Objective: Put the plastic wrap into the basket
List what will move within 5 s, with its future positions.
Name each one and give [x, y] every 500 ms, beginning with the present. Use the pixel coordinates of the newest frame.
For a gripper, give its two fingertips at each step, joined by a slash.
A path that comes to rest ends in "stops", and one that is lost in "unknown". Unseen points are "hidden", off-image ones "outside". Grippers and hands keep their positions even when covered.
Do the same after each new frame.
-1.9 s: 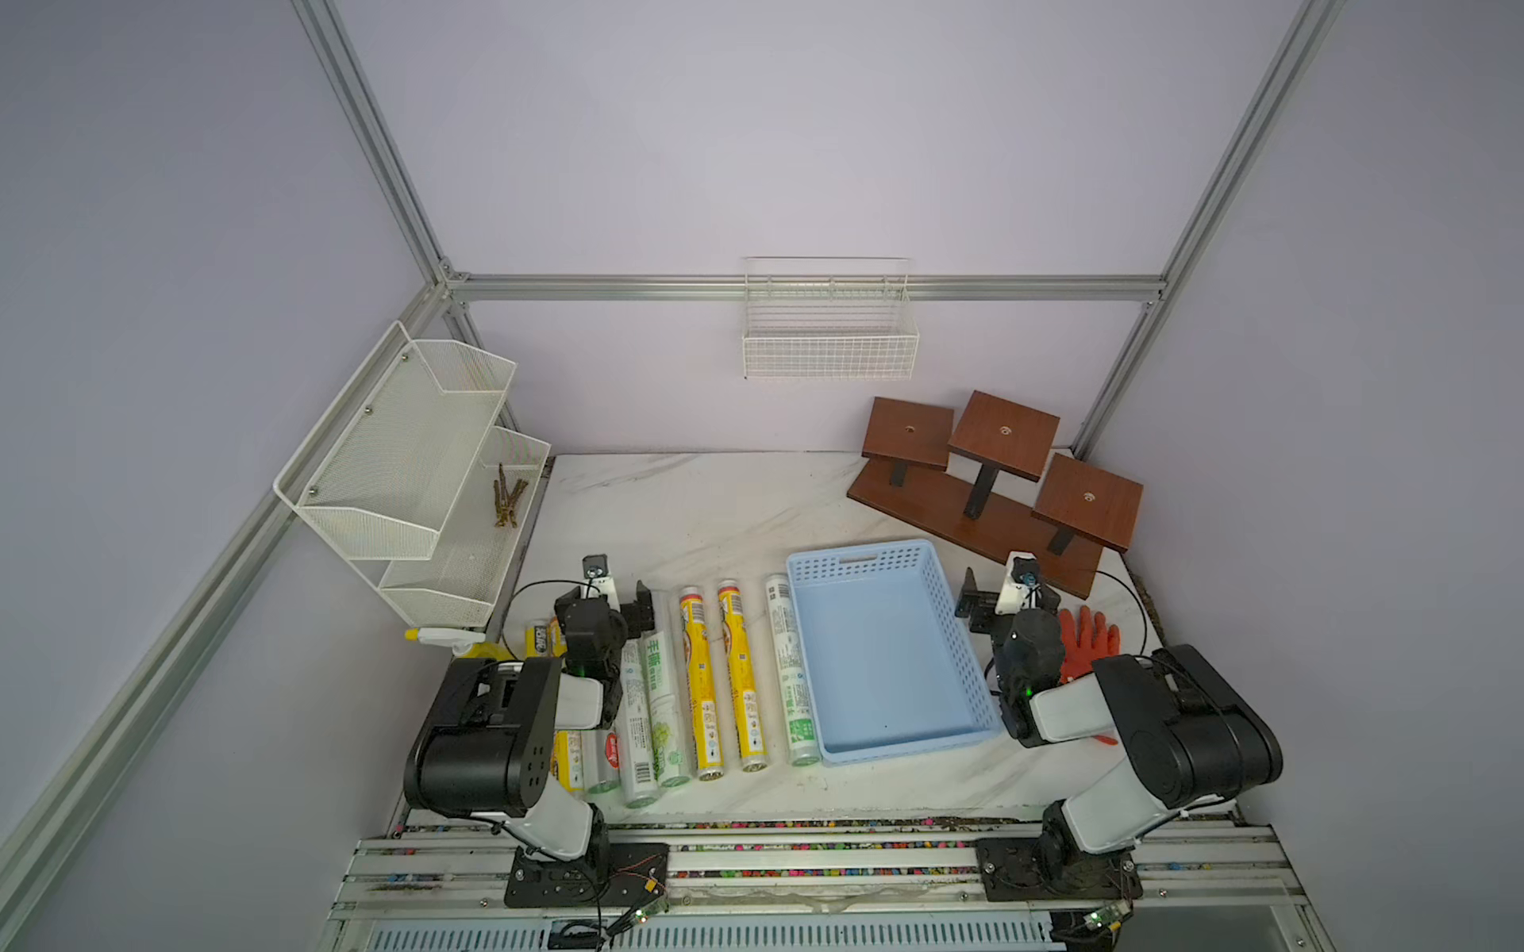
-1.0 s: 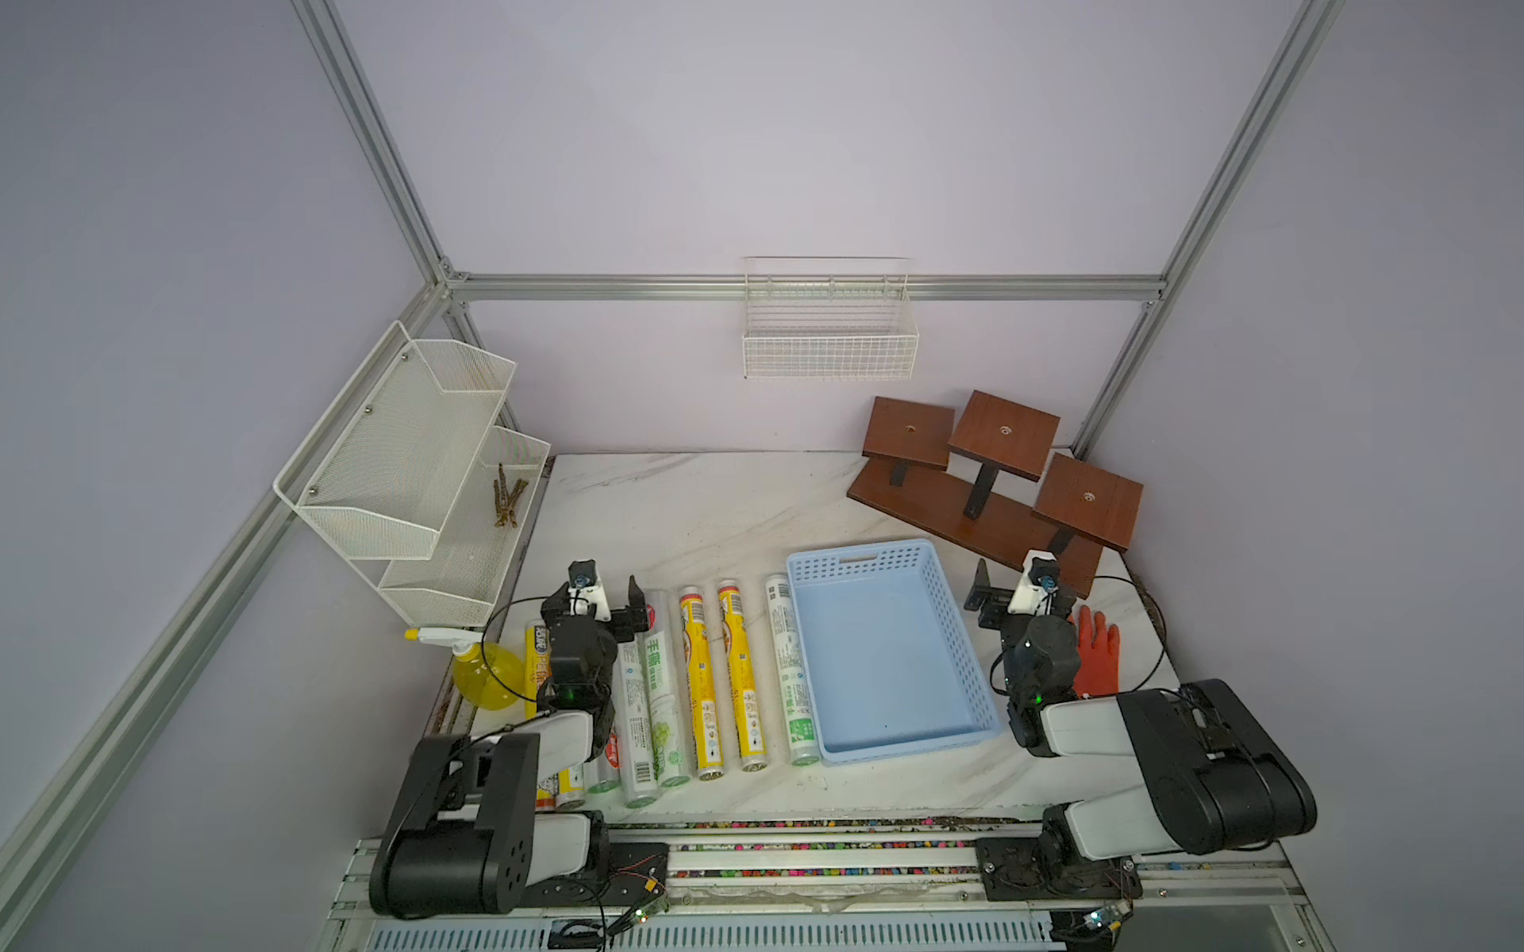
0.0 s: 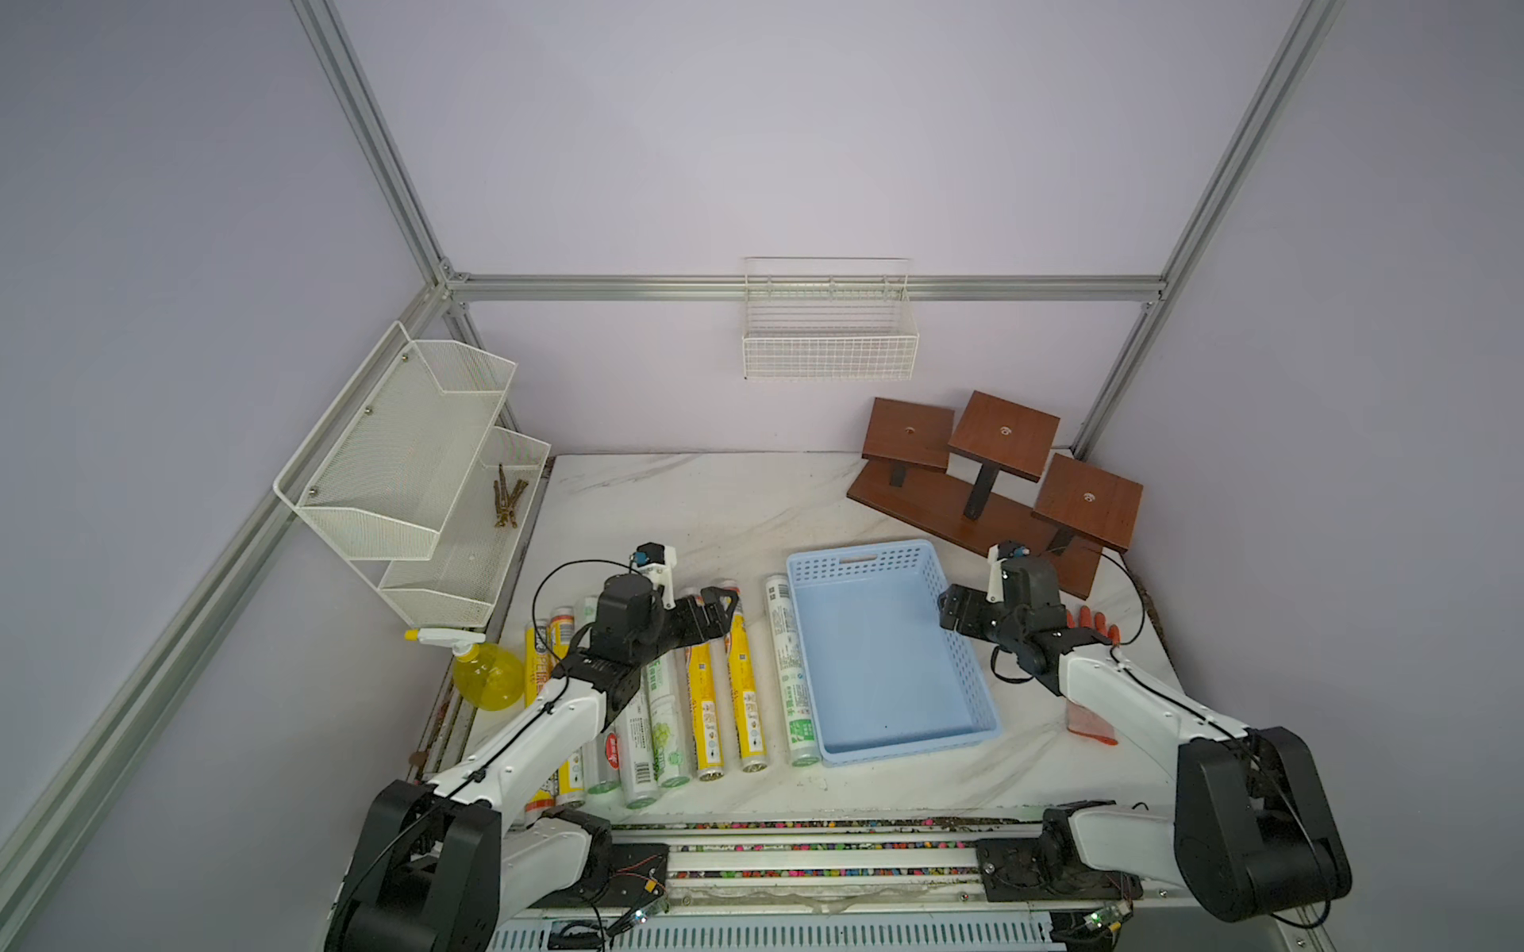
blue plastic basket: [888, 647] [901, 646] [917, 643] [922, 643] [922, 643] [922, 643] [922, 643] [916, 642] stops
white and green plastic wrap roll: [791, 669] [791, 669] [791, 669] [791, 669] [787, 671] [789, 660] [803, 639] [841, 622] [898, 621] [924, 633] [933, 639]
robot's left gripper: [690, 607]/[735, 596] [762, 639]/[809, 637] [761, 649]/[804, 648] [772, 659]/[807, 659] [772, 661]/[801, 661] [773, 659]/[801, 659] [789, 620]/[819, 616] [840, 609]/[869, 606] [896, 615]/[922, 608] [924, 629]/[948, 620] [933, 640]/[957, 630]
robot's right gripper: [941, 598]/[988, 610] [973, 611]/[1024, 631] [981, 606]/[1033, 630] [971, 610]/[1021, 633] [965, 610]/[1015, 633] [968, 607]/[1019, 630] [967, 608]/[1018, 631] [941, 608]/[984, 629] [969, 597]/[1016, 623] [985, 595]/[1034, 625] [981, 603]/[1030, 634]

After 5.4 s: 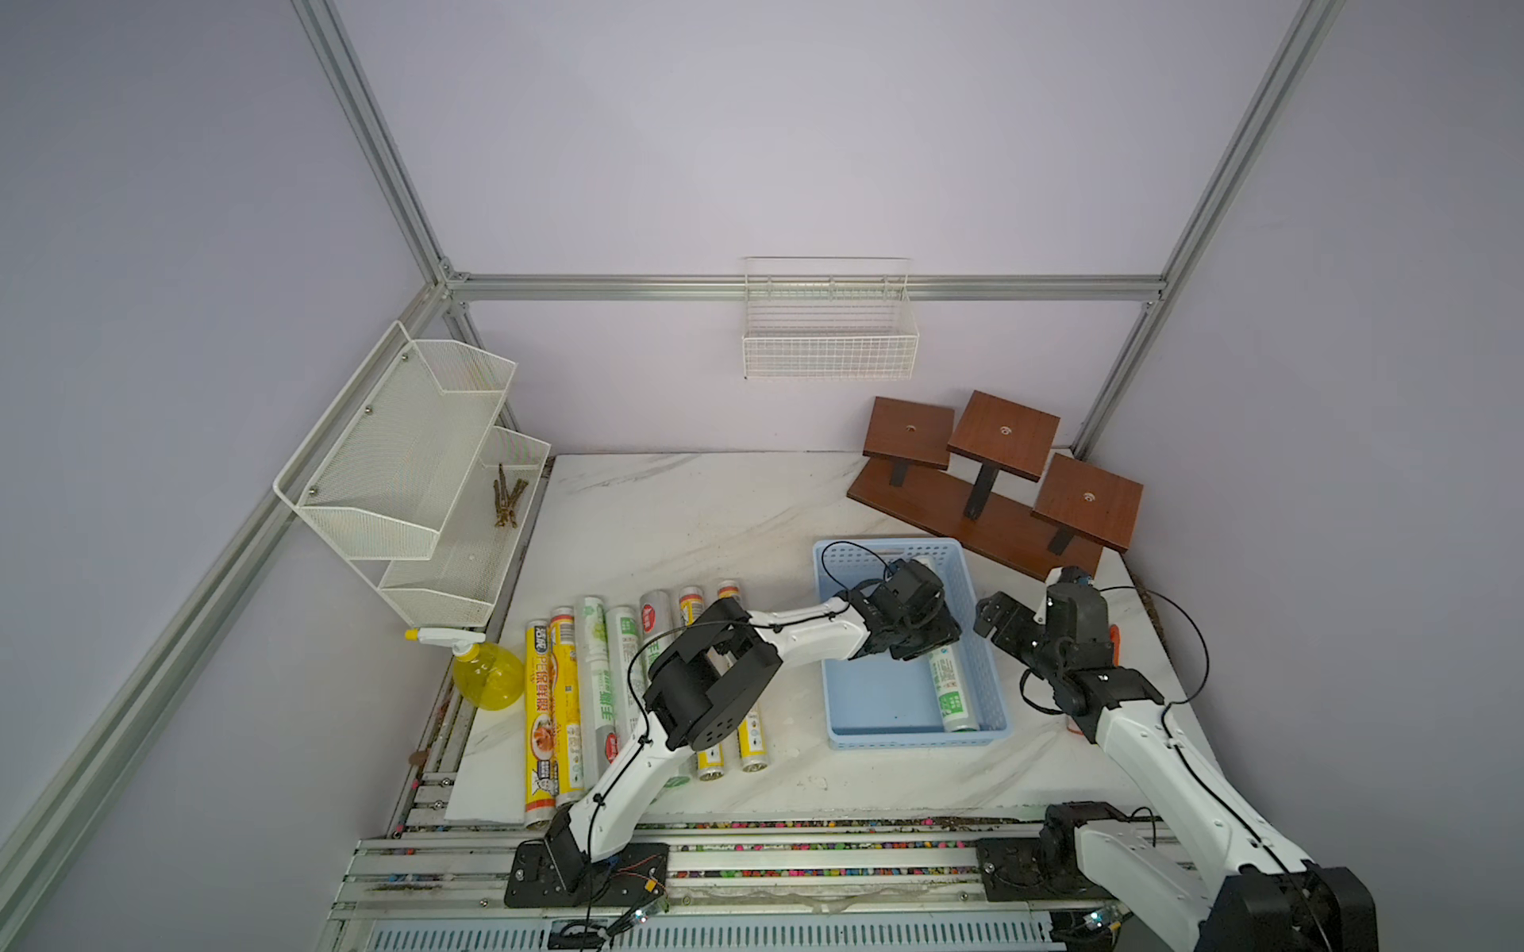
green plastic wrap roll with red logo: [662, 688] [662, 688] [662, 688] [662, 688] [662, 688] [662, 688] [663, 688] [670, 685] [678, 680] [681, 678] [702, 659]
robot's left gripper: [935, 641]/[961, 630] [941, 641]/[968, 630] [920, 622]/[953, 615] [778, 611]/[812, 611] [684, 639]/[717, 633] [665, 662]/[697, 655] [647, 679]/[677, 669] [657, 673]/[688, 665] [665, 676]/[698, 668] [667, 675]/[696, 668] [667, 660]/[696, 651]
robot's right gripper: [981, 603]/[1029, 634] [986, 600]/[1035, 631] [985, 590]/[1032, 617] [910, 587]/[937, 594] [821, 614]/[856, 607] [798, 642]/[835, 632] [786, 648]/[823, 639] [778, 650]/[814, 640] [741, 664]/[779, 653] [722, 677]/[759, 669] [725, 659]/[763, 651]

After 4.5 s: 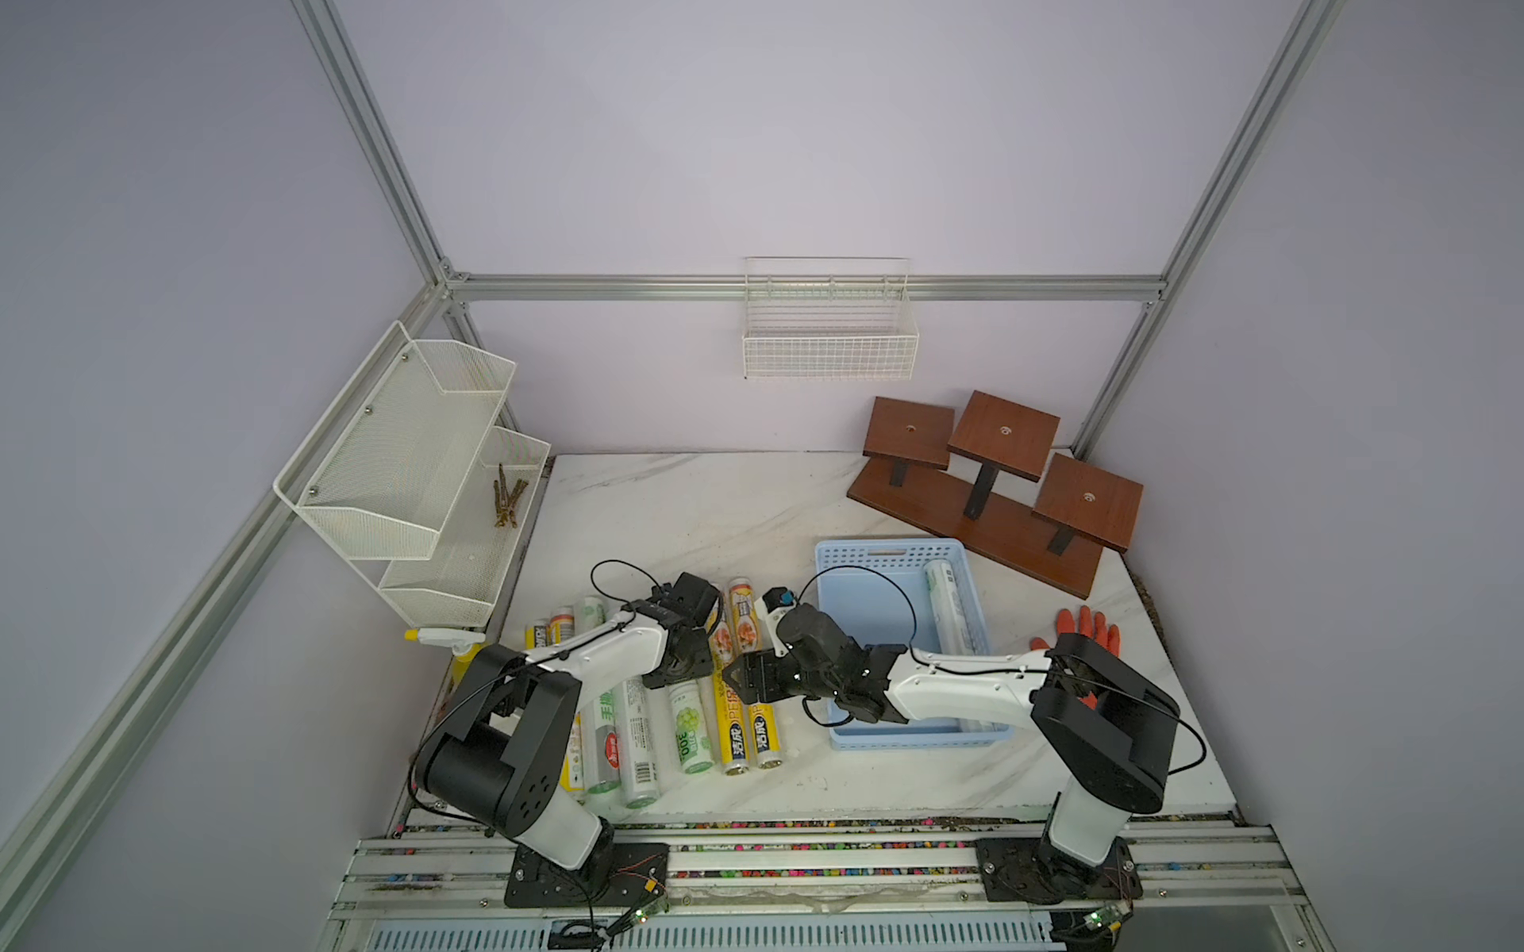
green plastic wrap roll with red logo: [681, 678] [704, 657] [744, 634] [839, 621] [878, 632] [910, 642] [924, 645] stops
robot's left gripper: [667, 675]/[696, 668] [669, 655]/[698, 646] [738, 629]/[765, 620] [837, 611]/[864, 604] [885, 616]/[912, 609] [903, 632]/[930, 624] [910, 645]/[935, 637] [915, 645]/[944, 634] [909, 634]/[943, 622] [835, 600]/[877, 595] [685, 620]/[741, 612]
robot's right gripper: [722, 677]/[759, 668] [726, 655]/[764, 648] [806, 597]/[844, 595] [895, 591]/[933, 597] [935, 604]/[977, 620] [940, 612]/[985, 630] [946, 626]/[990, 644] [949, 628]/[994, 646] [947, 625]/[992, 642] [919, 603]/[950, 615] [815, 632]/[848, 629]

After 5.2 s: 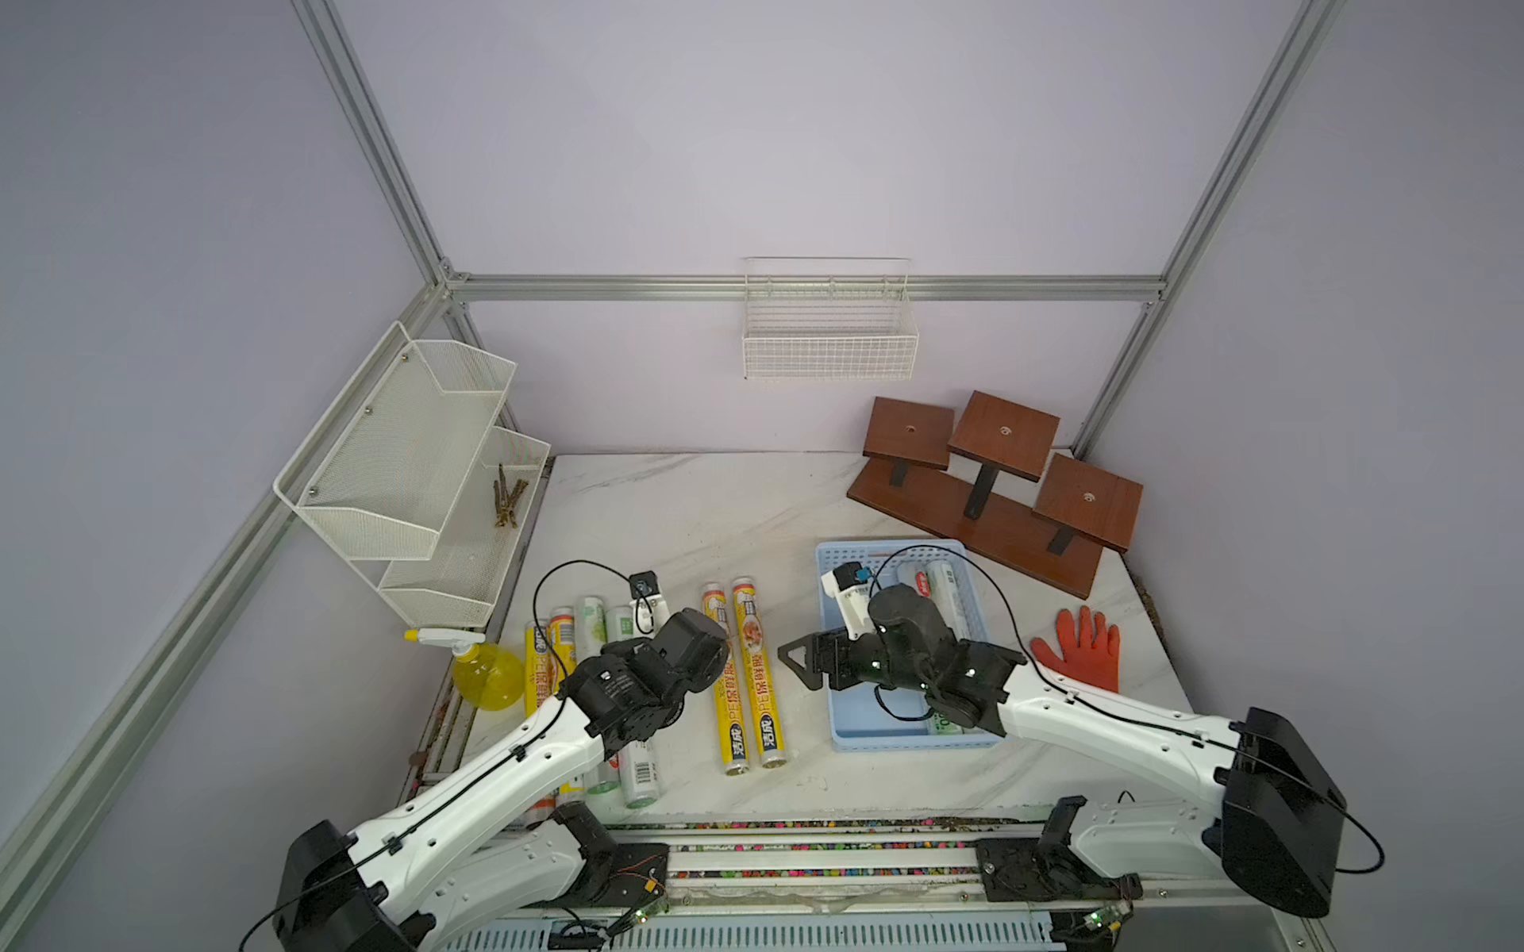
green plastic wrap roll with red logo: [633, 704] [633, 704] [633, 704] [633, 704] [652, 700] [658, 696] [673, 678] [723, 651] [815, 629] [869, 628] [886, 638]
robot's left gripper: [635, 647]/[701, 632] [595, 683]/[659, 659] [606, 697]/[657, 680] [615, 694]/[656, 679] [636, 697]/[674, 684] [642, 694]/[677, 684] [651, 690]/[680, 683] [716, 634]/[746, 631] [809, 611]/[839, 609] [870, 604]/[897, 598] [877, 620]/[904, 613]
robot's right gripper: [778, 654]/[816, 643] [711, 685]/[756, 661] [697, 686]/[743, 663] [695, 685]/[742, 663] [702, 692]/[751, 670] [707, 694]/[757, 673] [709, 690]/[759, 669] [769, 643]/[823, 631] [874, 596]/[926, 600] [932, 596]/[983, 611] [924, 606]/[973, 623]

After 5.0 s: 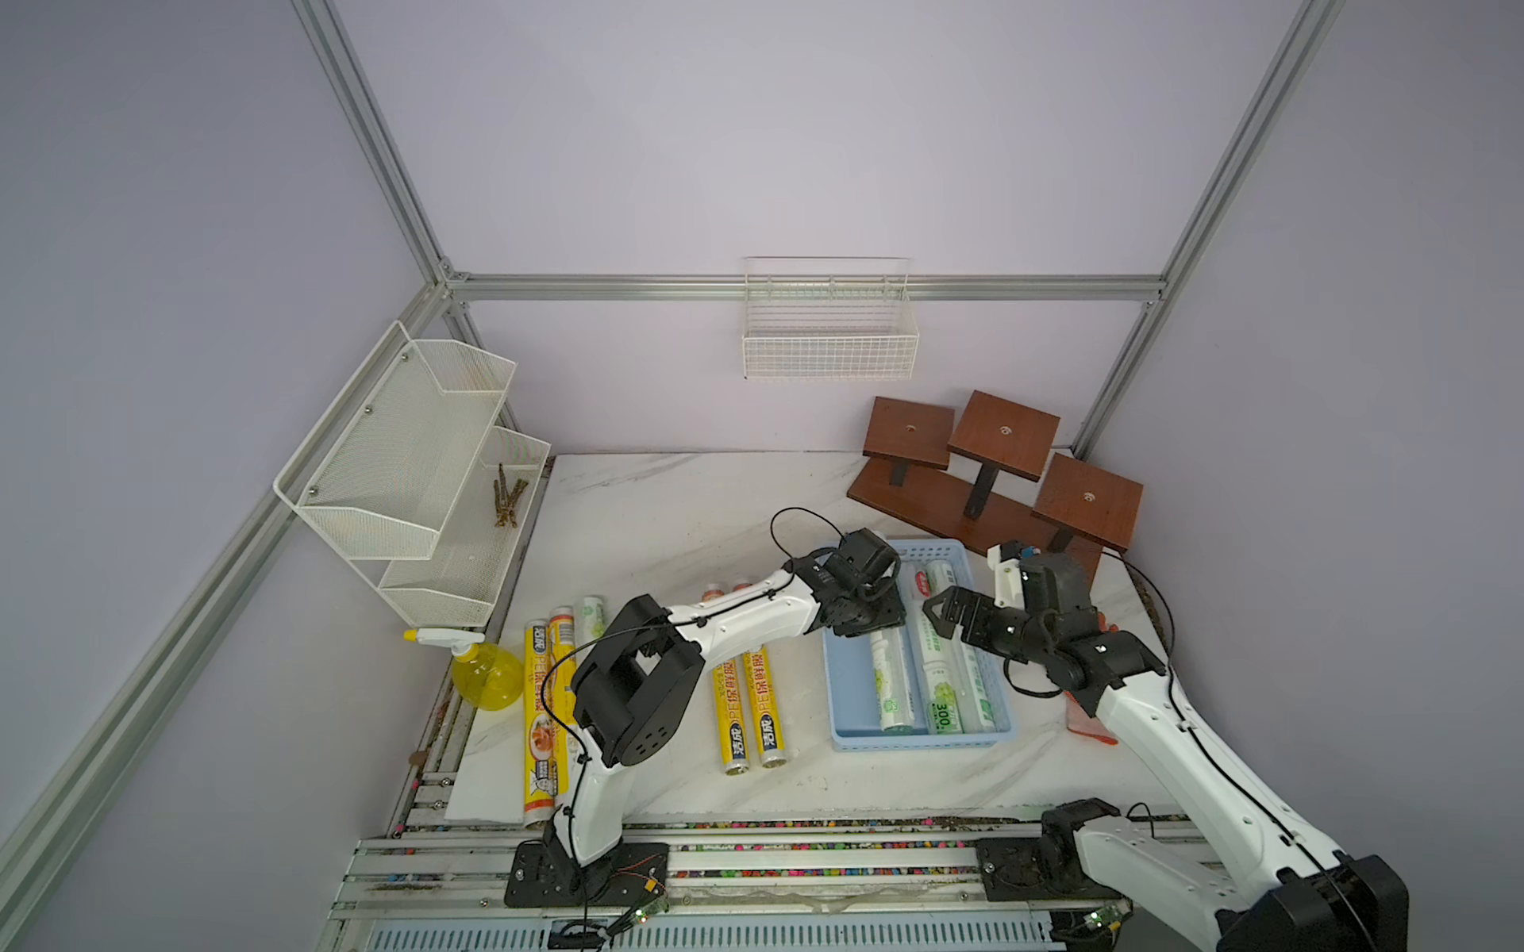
robot's left gripper: [877, 620]/[904, 613] [887, 634]/[913, 626] [892, 640]/[917, 632] [890, 641]/[919, 632] [885, 643]/[918, 633] [882, 625]/[925, 615] [814, 608]/[862, 602] [695, 611]/[746, 597] [605, 662]/[659, 634] [575, 694]/[623, 656] [582, 689]/[631, 660]
robot's right gripper: [924, 606]/[973, 623] [920, 621]/[968, 640] [919, 627]/[967, 645] [920, 626]/[969, 644] [922, 625]/[971, 643] [928, 613]/[975, 630] [898, 607]/[928, 614] [831, 624]/[863, 613] [747, 673]/[782, 649] [688, 701]/[730, 669] [679, 697]/[722, 667]

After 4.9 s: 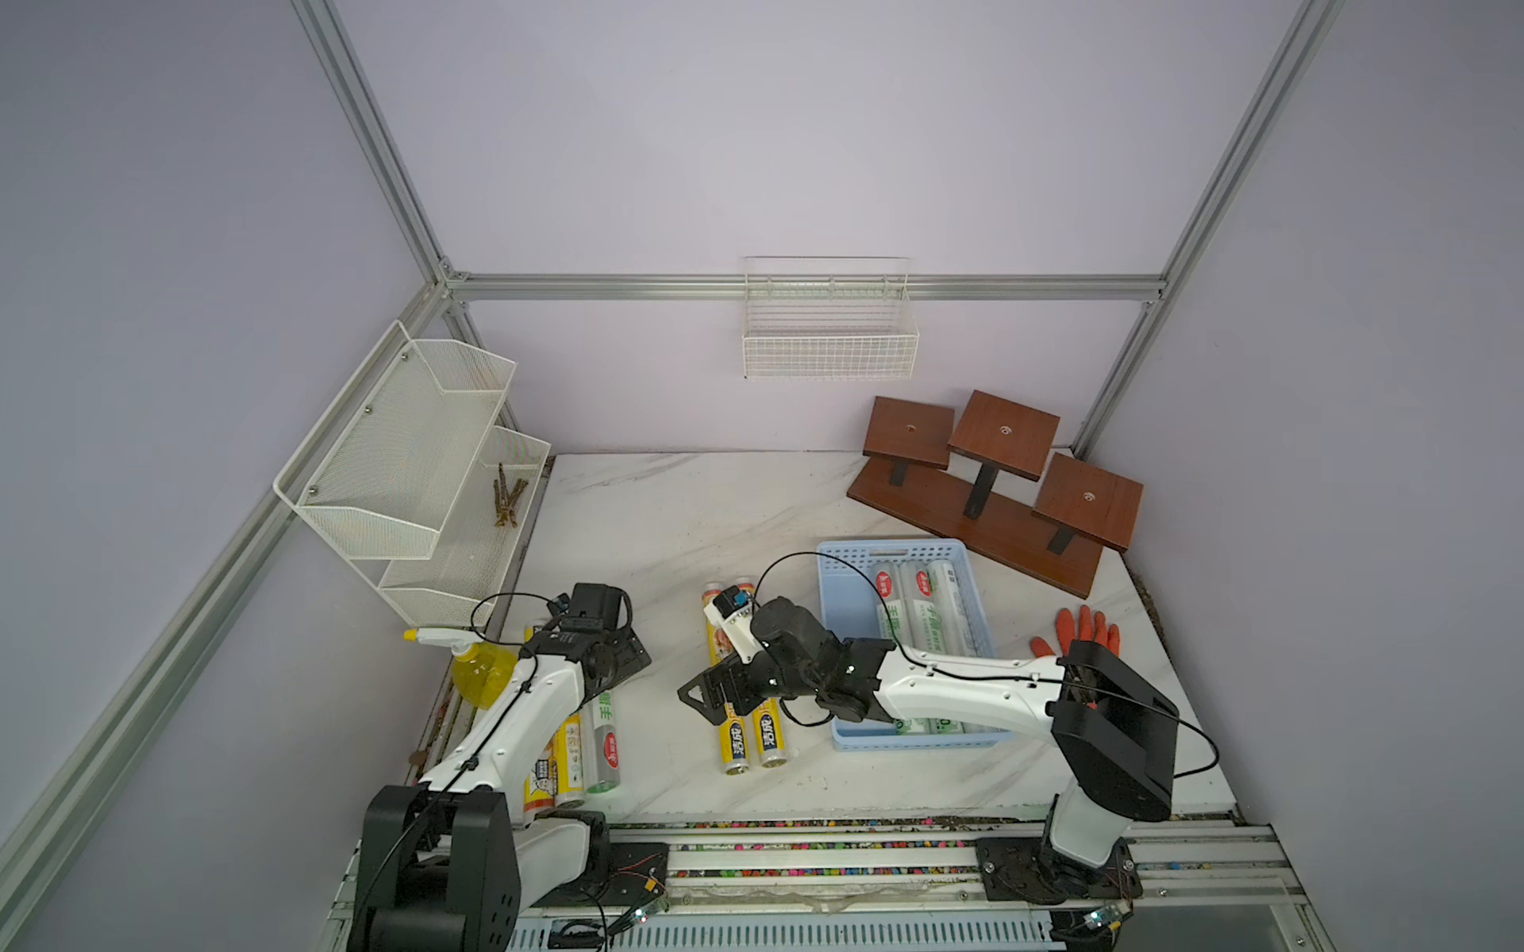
green plastic wrap roll with red logo: [598, 693] [620, 688] [634, 683] [638, 681] [641, 681] [643, 681] [695, 631] [782, 602] [834, 602] [859, 618] [876, 633]
robot's left gripper: [581, 689]/[630, 658] [605, 689]/[649, 665] [615, 687]/[654, 669] [621, 687]/[660, 673] [623, 683]/[658, 672] [629, 680]/[657, 670] [689, 626]/[717, 617] [798, 588]/[825, 583] [833, 598]/[861, 593] [863, 615]/[892, 610] [866, 624]/[895, 621]
robot's right gripper: [678, 698]/[722, 668] [689, 687]/[737, 656] [704, 691]/[755, 663] [687, 694]/[739, 674] [685, 691]/[738, 675] [706, 657]/[761, 642] [779, 619]/[835, 614] [851, 594]/[903, 598] [901, 591]/[954, 603] [920, 603]/[973, 615] [922, 627]/[973, 639]

